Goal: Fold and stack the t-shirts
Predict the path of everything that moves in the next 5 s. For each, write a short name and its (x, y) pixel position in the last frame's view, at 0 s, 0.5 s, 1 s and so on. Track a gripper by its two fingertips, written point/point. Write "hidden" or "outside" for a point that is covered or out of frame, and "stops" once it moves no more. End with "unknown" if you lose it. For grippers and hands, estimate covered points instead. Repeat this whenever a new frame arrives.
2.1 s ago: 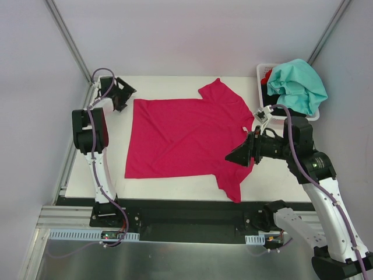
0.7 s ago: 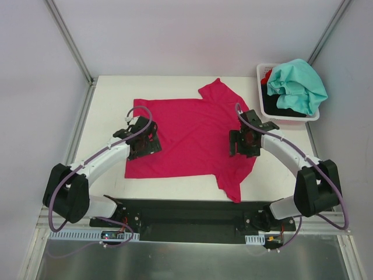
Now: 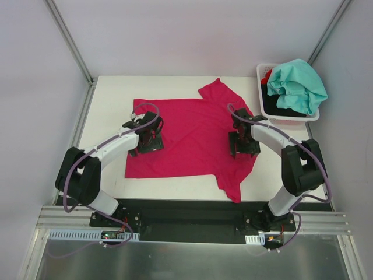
robot's left gripper: (137, 154)/(157, 149) (142, 157)/(161, 152) (144, 160)/(162, 155) (140, 158)/(159, 151) (142, 154)/(160, 147) (147, 126)/(165, 118) (145, 116)/(159, 106) (144, 110)/(158, 100) (139, 106)/(153, 96) (139, 106)/(152, 96) (136, 104)/(149, 94)
robot's right gripper: (235, 157)/(251, 156) (236, 156)/(251, 156) (234, 159)/(249, 158) (231, 155)/(246, 155) (228, 146)/(243, 147) (226, 137)/(241, 138) (227, 134)/(243, 133) (228, 135)/(243, 134) (214, 128)/(226, 129) (210, 114)/(220, 115) (220, 105)/(229, 109)

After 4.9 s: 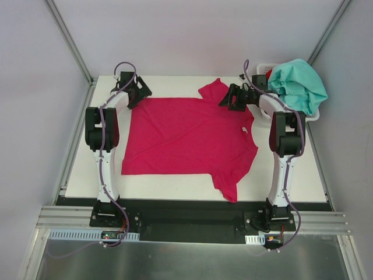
robot's left gripper: (136, 104)/(150, 94) (135, 102)/(148, 91) (136, 100)/(149, 90) (135, 100)/(148, 90) (144, 118)/(160, 108) (143, 148)/(160, 139) (146, 152)/(164, 144) (146, 153)/(164, 145) (147, 154)/(165, 147) stops
robot's right gripper: (219, 105)/(228, 109) (219, 104)/(227, 109) (221, 97)/(229, 103) (220, 102)/(229, 108) (215, 115)/(226, 119) (217, 151)/(230, 154) (227, 177)/(243, 176) (233, 191)/(246, 190) (231, 196)/(240, 196) (230, 198)/(234, 197) (232, 197)/(233, 197)

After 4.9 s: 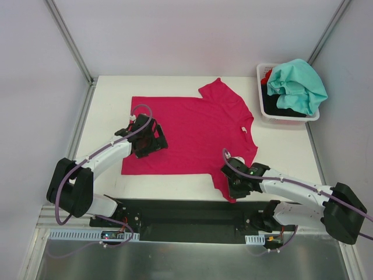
robot's right gripper: (231, 197)/(233, 197) (230, 190)/(233, 190) (226, 194)/(232, 193) (227, 194)/(227, 194) (229, 187)/(229, 187) (230, 182)/(230, 182) (220, 173)/(220, 173) (220, 167)/(220, 167) (215, 147)/(217, 146) (221, 155)/(225, 154) (223, 162)/(228, 161)

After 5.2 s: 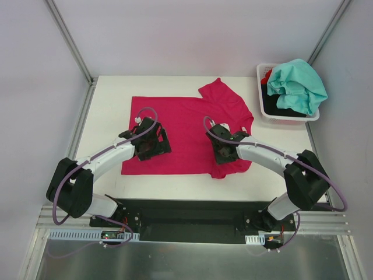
robot's left gripper: (151, 157)/(169, 151) (151, 157)/(169, 151) (152, 158)/(171, 152) (152, 158)/(171, 152) (152, 158)/(171, 153) (153, 160)/(172, 155) (153, 162)/(172, 157) (153, 161)/(172, 156) (149, 160)/(168, 155) (140, 156)/(158, 148) (141, 156)/(159, 149)
robot's right gripper: (220, 162)/(226, 161) (215, 160)/(224, 159) (216, 163)/(223, 162) (217, 165)/(219, 165) (222, 166)/(222, 166) (227, 178)/(227, 178) (224, 185)/(229, 184) (206, 177)/(210, 174) (218, 181)/(222, 177) (213, 186)/(217, 182) (211, 185)/(213, 182)

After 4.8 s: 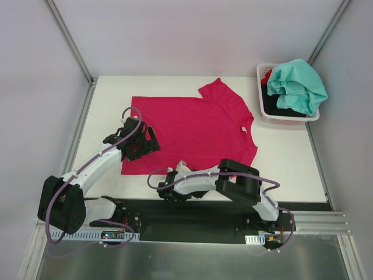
robot's left gripper: (140, 156)/(159, 149) (141, 156)/(160, 149) (141, 156)/(160, 149) (144, 157)/(162, 151) (145, 158)/(164, 152) (145, 161)/(163, 154) (145, 160)/(163, 154) (145, 160)/(163, 154) (146, 161)/(164, 156) stops
robot's right gripper: (210, 186)/(213, 183) (212, 180)/(214, 178) (219, 178)/(219, 178) (227, 180)/(227, 180) (233, 195)/(233, 195) (237, 209)/(237, 209) (219, 209)/(226, 206) (219, 183)/(224, 181) (215, 195)/(220, 194) (207, 192)/(211, 191) (220, 190)/(225, 189)

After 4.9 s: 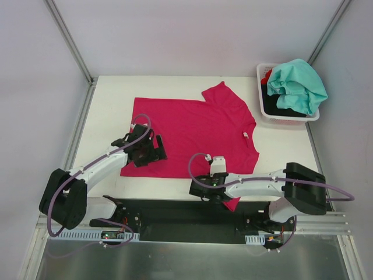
robot's right gripper: (217, 189)/(222, 189) (221, 188)/(223, 188) (218, 185)/(218, 185) (223, 176)/(224, 176) (223, 177)/(227, 177) (213, 195)/(217, 193) (218, 198)/(224, 196) (210, 195)/(219, 192) (218, 196)/(225, 192) (220, 203)/(227, 199) (227, 203)/(229, 202)

